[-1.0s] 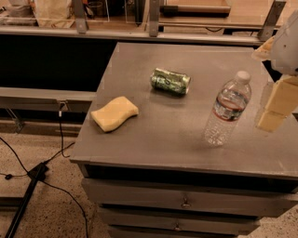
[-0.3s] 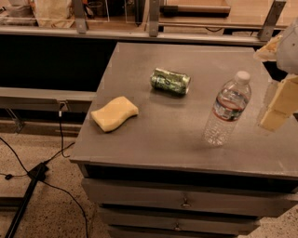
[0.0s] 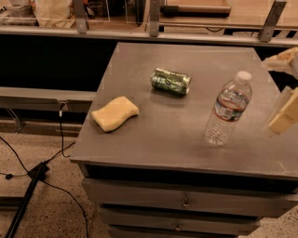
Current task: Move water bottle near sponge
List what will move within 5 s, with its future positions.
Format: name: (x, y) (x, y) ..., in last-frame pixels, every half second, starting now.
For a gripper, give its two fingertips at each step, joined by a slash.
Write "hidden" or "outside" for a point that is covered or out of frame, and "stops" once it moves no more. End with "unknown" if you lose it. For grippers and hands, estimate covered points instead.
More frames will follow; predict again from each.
clear plastic water bottle: (227, 109) (227, 109) (227, 109) (227, 109) (227, 109) (227, 109) (227, 109) (227, 109) (227, 109) (224, 107) (204, 104)
robot gripper: (262, 64)/(267, 134) (260, 72)/(260, 139) (253, 69)/(252, 137) (243, 62)/(243, 131) (242, 63)/(239, 129) (241, 75)/(240, 133) (231, 82)/(234, 139) (221, 87)/(225, 138) (213, 94)/(214, 123) (209, 95)/(210, 117) (191, 91)/(190, 112)

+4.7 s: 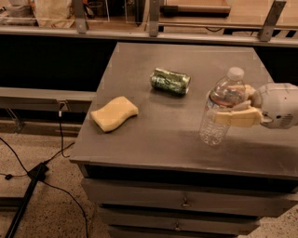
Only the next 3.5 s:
clear plastic water bottle: (223, 107) (195, 103) (167, 98) (144, 96) (137, 96) (135, 96) (134, 101) (133, 102)
robot gripper: (208, 95)/(208, 115) (182, 90)/(181, 111) (155, 84)/(154, 107) (134, 82)/(132, 106) (128, 83)/(126, 106) (126, 80)/(125, 108) (124, 72)/(138, 123) (132, 69)/(147, 124)

